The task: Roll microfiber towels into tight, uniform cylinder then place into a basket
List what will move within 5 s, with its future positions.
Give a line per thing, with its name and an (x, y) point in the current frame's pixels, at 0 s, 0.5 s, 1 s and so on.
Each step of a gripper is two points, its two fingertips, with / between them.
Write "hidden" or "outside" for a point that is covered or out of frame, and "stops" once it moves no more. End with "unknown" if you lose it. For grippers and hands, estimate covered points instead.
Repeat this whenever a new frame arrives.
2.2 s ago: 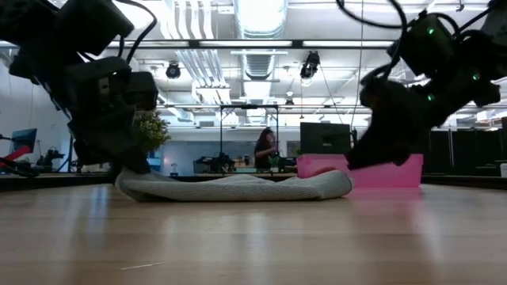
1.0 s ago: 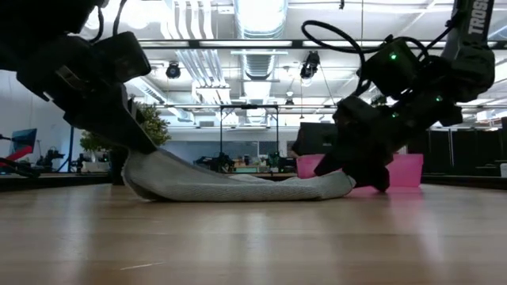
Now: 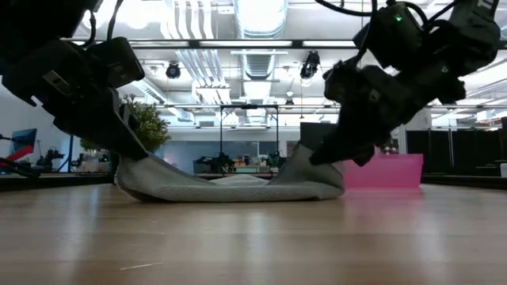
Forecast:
gray microfiber towel: (231, 182) (231, 146) (228, 91) (242, 84) (261, 91) (268, 99) (242, 111) (231, 123) (233, 134) (237, 136) (238, 156)
robot's left gripper: (145, 157)/(145, 157) (145, 117)/(145, 117) outside (160, 37)/(160, 37) (161, 34)/(161, 34) (178, 29)/(178, 29) (170, 27)/(170, 27) (156, 10)/(156, 10) outside (27, 54)/(27, 54) (122, 90)/(122, 90)
robot's right gripper: (309, 167)/(309, 168) (293, 99)/(293, 99) outside (310, 32)/(310, 32) (314, 23)/(314, 23) (316, 20)/(316, 20) (306, 34)/(306, 34) (308, 26)/(308, 26) (450, 124)/(450, 124) (461, 186)/(461, 186) (385, 141)/(385, 141)

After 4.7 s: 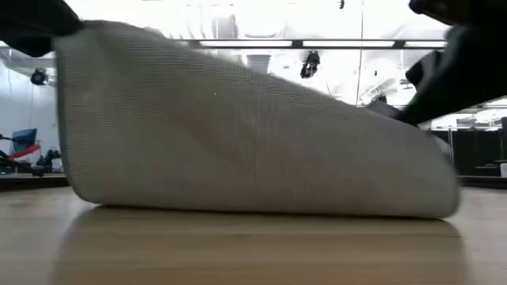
gray microfiber towel: (234, 134) (242, 170) (242, 177) (245, 180) (249, 183) (253, 185) (256, 189) (257, 194) stops
robot's left gripper: (82, 28)/(82, 28) (130, 112)/(130, 112) (138, 131)/(138, 131) (149, 161)/(149, 161) (156, 159)/(156, 159) (162, 157)/(162, 157) (167, 156)/(167, 156) (165, 149)/(164, 158) (118, 118)/(95, 134) (110, 175)/(85, 198) (132, 180)/(105, 206)
robot's right gripper: (393, 135)/(393, 135) (379, 157)/(379, 157) (362, 167)/(362, 167) (350, 169)/(350, 169) (344, 170)/(344, 170) (349, 176)/(349, 176) (352, 179)/(352, 179) (349, 178)/(355, 173) (386, 114)/(378, 113) (402, 121)/(391, 118) (373, 82)/(366, 81)

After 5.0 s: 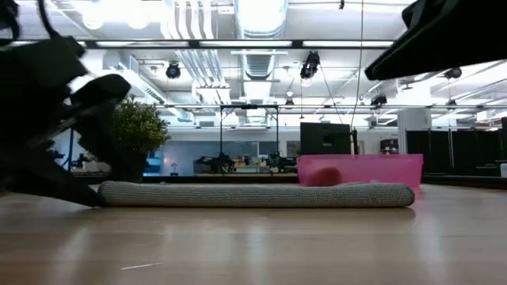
gray microfiber towel: (257, 195) (260, 195) (262, 195) (249, 194) (238, 191) (238, 186) (238, 182) (239, 183) (239, 185) (240, 188) (244, 194)
robot's left gripper: (132, 180)/(105, 206) (139, 187)/(116, 209) (122, 203)/(121, 203) (119, 200)/(119, 200) (122, 216)/(122, 216) (230, 193)/(230, 193) (254, 168)/(254, 168) (253, 170)/(253, 170) (251, 172)/(251, 172) (253, 170)/(253, 171) (229, 174)/(221, 182)
robot's right gripper: (373, 82)/(366, 81) (381, 157)/(374, 150) (388, 191)/(381, 182) (371, 202)/(371, 202) (337, 195)/(337, 195) (333, 148)/(333, 148) (335, 115)/(327, 108) (250, 158)/(245, 132) (258, 171)/(254, 159) (252, 165)/(251, 163) (271, 193)/(271, 193)

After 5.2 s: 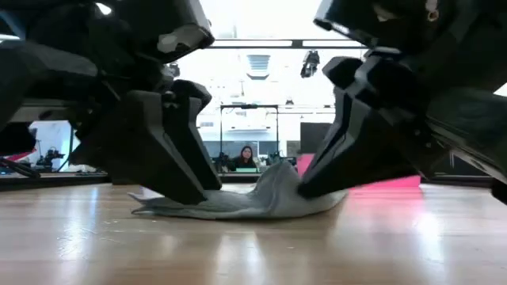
gray microfiber towel: (246, 196) (268, 171) (277, 169) (266, 168) (264, 116) (286, 139) (289, 165) (276, 175) (263, 182) (252, 185) (240, 188)
robot's left gripper: (216, 187)/(204, 198) (221, 212)/(212, 228) (233, 206)/(228, 221) (213, 193)/(213, 193) (138, 50)/(137, 50) (239, 89)/(239, 89) (245, 137)/(245, 137) (232, 171)/(232, 171) (227, 140)/(227, 140) (208, 161)/(208, 161) (203, 168)/(203, 168)
robot's right gripper: (296, 195)/(296, 195) (306, 139)/(306, 139) (316, 136)/(316, 136) (351, 138)/(351, 138) (446, 121)/(446, 121) (456, 37)/(456, 37) (419, 65)/(419, 65) (352, 134)/(352, 134) (343, 149)/(343, 149) (342, 158)/(342, 158) (341, 160)/(341, 160)

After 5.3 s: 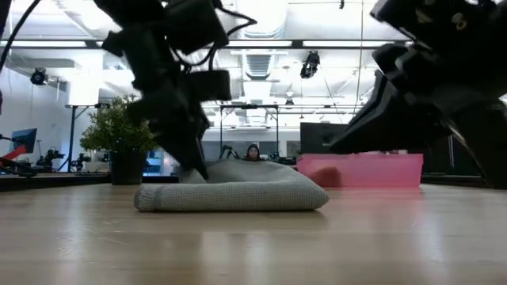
gray microfiber towel: (234, 189) (231, 192) (231, 192) (231, 192) (231, 192) (231, 193) (229, 195) (222, 196) (192, 199) (169, 197) (174, 178)
robot's left gripper: (203, 178)/(203, 178) (208, 172)/(204, 176) (210, 154)/(203, 159) (186, 147)/(162, 164) (179, 194)/(153, 216) (178, 204)/(156, 224) (152, 215)/(137, 226) (115, 237)/(114, 237) (67, 232)/(66, 232) (76, 207)/(76, 207) (107, 162)/(107, 162)
robot's right gripper: (330, 154)/(330, 153) (326, 174)/(320, 160) (309, 189)/(298, 170) (304, 199)/(292, 179) (294, 208)/(284, 193) (288, 210)/(286, 207) (295, 214)/(295, 214) (288, 199)/(288, 199) (287, 186)/(286, 192) (288, 68)/(262, 84) (269, 177)/(253, 148)

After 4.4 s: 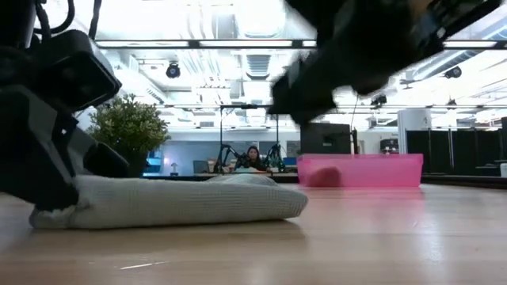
gray microfiber towel: (168, 202) (174, 179) (173, 176) (149, 188) (142, 205) (144, 202) (144, 193) (138, 184) (138, 187) (149, 194) (157, 199)
robot's left gripper: (69, 210)/(68, 210) (102, 173)/(102, 172) (100, 162)/(100, 161) (59, 183)/(58, 183) (1, 217)/outside outside outside (94, 104)/(59, 152) (89, 178)/(81, 183) (122, 191)/(109, 202) (90, 250)/(84, 255)
robot's right gripper: (295, 97)/(271, 118) (279, 152)/(262, 129) (216, 189)/(211, 160) (208, 215)/(204, 202) (206, 214)/(206, 214) (204, 199)/(204, 199) (192, 193)/(192, 193) (180, 179)/(181, 180) (179, 176)/(179, 177) (176, 173)/(177, 174) (185, 190)/(185, 191)

